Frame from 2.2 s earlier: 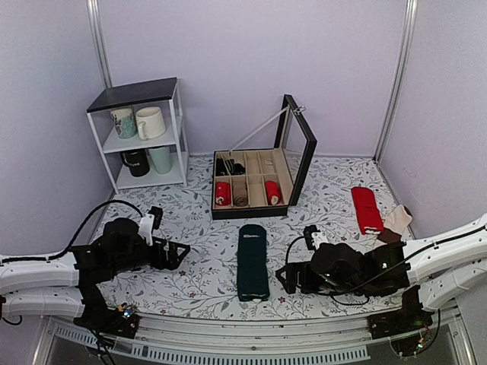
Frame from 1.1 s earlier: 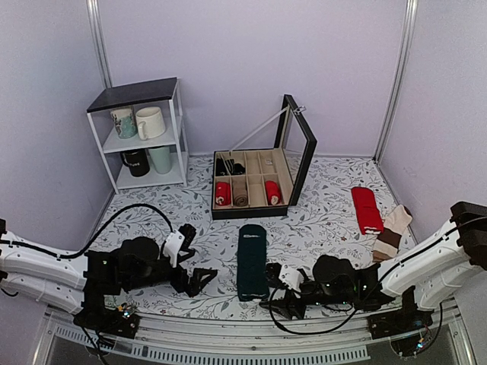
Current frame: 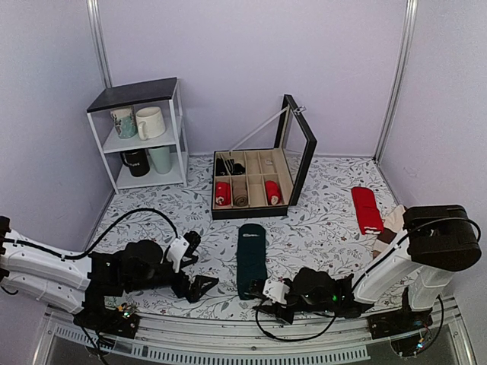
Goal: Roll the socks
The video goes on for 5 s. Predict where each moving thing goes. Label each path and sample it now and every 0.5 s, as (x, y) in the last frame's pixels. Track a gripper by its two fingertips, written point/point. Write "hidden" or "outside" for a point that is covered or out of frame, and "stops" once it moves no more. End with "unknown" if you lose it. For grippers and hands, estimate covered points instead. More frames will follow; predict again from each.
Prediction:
dark green socks: (252, 262) (250, 263) (252, 263) (252, 263) (252, 265) (251, 269) stops
robot's left gripper: (198, 260)/(217, 282) (212, 274)/(222, 307) (235, 285)/(238, 312) (244, 289)/(247, 312) (248, 297)/(250, 306) (248, 306)/(248, 306) (247, 309)/(247, 309) (248, 310)/(248, 310) (245, 308)/(246, 314) (236, 293)/(239, 320) (233, 294)/(236, 319)
robot's right gripper: (254, 307)/(257, 294) (251, 301)/(252, 297) (255, 293)/(261, 278) (270, 293)/(276, 279) (274, 294)/(280, 280) (274, 297)/(280, 281) (265, 315)/(266, 292) (259, 319)/(258, 302) (257, 306)/(257, 305) stops

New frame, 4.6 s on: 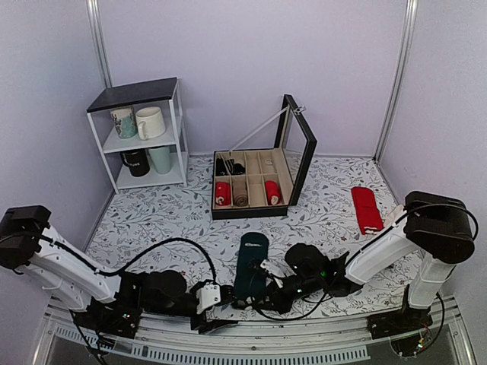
robot's left gripper: (233, 296)/(236, 323) (237, 294)/(240, 317) (243, 300)/(245, 313) (244, 308)/(244, 308) (243, 308)/(243, 308) (246, 311)/(246, 311) (247, 313)/(247, 313) (243, 303)/(247, 316) (237, 299)/(240, 320) (237, 290)/(242, 310) (239, 297)/(242, 312)
robot's right gripper: (254, 305)/(254, 305) (255, 306)/(255, 306) (255, 307)/(255, 307) (255, 308)/(256, 308) (254, 309)/(257, 306) (262, 321)/(263, 304) (260, 320)/(261, 304) (258, 310)/(258, 308) (252, 308)/(253, 307) stops

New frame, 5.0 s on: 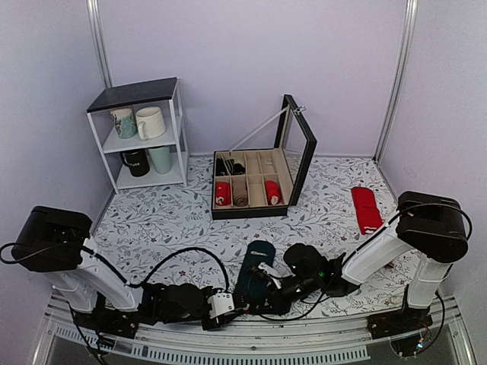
robot's left gripper: (239, 297)/(242, 313) (240, 305)/(241, 310) (240, 311)/(240, 311) (245, 309)/(245, 309) (246, 309)/(246, 310) (247, 309)/(247, 310) (239, 295)/(242, 310) (236, 302)/(238, 317) (239, 306)/(240, 321) (243, 314)/(243, 316) (238, 315)/(238, 316)
robot's right gripper: (253, 312)/(253, 311) (253, 312)/(253, 311) (265, 313)/(268, 306) (264, 327)/(265, 310) (259, 316)/(261, 299) (259, 313)/(260, 306) (257, 309)/(257, 309) (257, 313)/(257, 312) (257, 318)/(257, 318) (258, 320)/(258, 319) (270, 315)/(272, 304)

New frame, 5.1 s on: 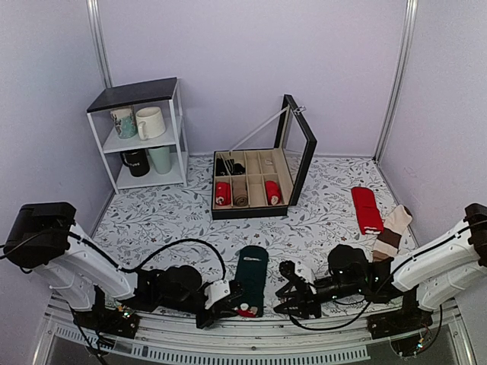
dark green socks: (250, 281) (254, 280) (255, 280) (256, 280) (260, 278) (260, 282) stops
robot's left gripper: (236, 311)/(236, 312) (245, 312)/(245, 313) (245, 312)/(245, 313) (246, 312)/(247, 313) (239, 273)/(248, 307) (241, 277)/(244, 302) (245, 300)/(245, 319) (245, 309)/(245, 317) (246, 313)/(246, 314) stops
robot's right gripper: (275, 310)/(276, 296) (262, 319)/(262, 301) (257, 318)/(258, 303) (259, 313)/(259, 310) (255, 312)/(256, 310) (256, 316)/(257, 314) (257, 316)/(258, 314) (258, 317)/(258, 315) (258, 320)/(259, 313) (271, 315)/(272, 295) (259, 321)/(259, 301)

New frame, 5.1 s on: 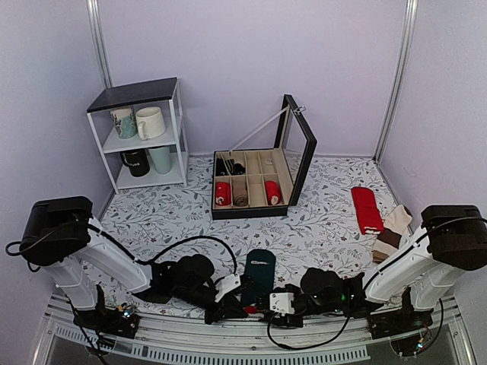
robot's left gripper: (245, 314)/(245, 314) (246, 310)/(247, 318) (245, 284)/(248, 303) (249, 295)/(249, 314) (249, 304)/(249, 316) (250, 312)/(250, 312) (251, 315)/(251, 316) (251, 316)/(251, 317) (251, 316)/(252, 317) (250, 311)/(251, 316) (245, 299)/(244, 312)
robot's right gripper: (259, 320)/(259, 303) (258, 315)/(258, 312) (262, 314)/(263, 311) (261, 315)/(262, 313) (261, 316)/(262, 314) (262, 316)/(263, 314) (266, 318)/(270, 307) (273, 320)/(274, 302) (268, 320)/(268, 306) (265, 315)/(266, 312) (266, 313)/(266, 311)

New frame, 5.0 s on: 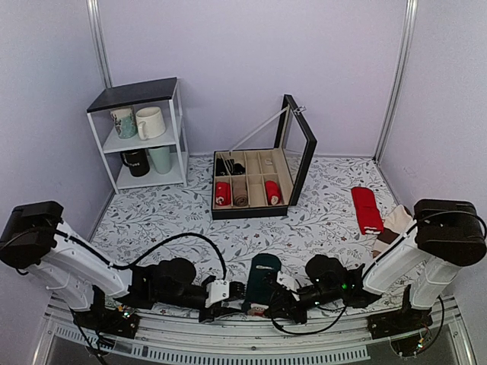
dark green socks: (262, 286) (256, 287) (256, 287) (256, 287) (258, 287) (260, 287) (259, 286) (251, 287) stops
robot's left gripper: (245, 300)/(245, 312) (245, 304)/(245, 315) (247, 310)/(247, 311) (248, 309)/(248, 310) (250, 309)/(250, 310) (249, 307)/(250, 313) (243, 288)/(245, 305) (244, 299)/(244, 316) (245, 307)/(245, 308) stops
robot's right gripper: (265, 313)/(266, 311) (258, 315)/(258, 313) (260, 315)/(262, 307) (262, 323)/(270, 287) (259, 322)/(263, 300) (260, 317)/(262, 307) (263, 311)/(263, 309) (256, 314)/(256, 313) (256, 315)/(257, 309) (260, 322)/(264, 295) (256, 310)/(258, 299)

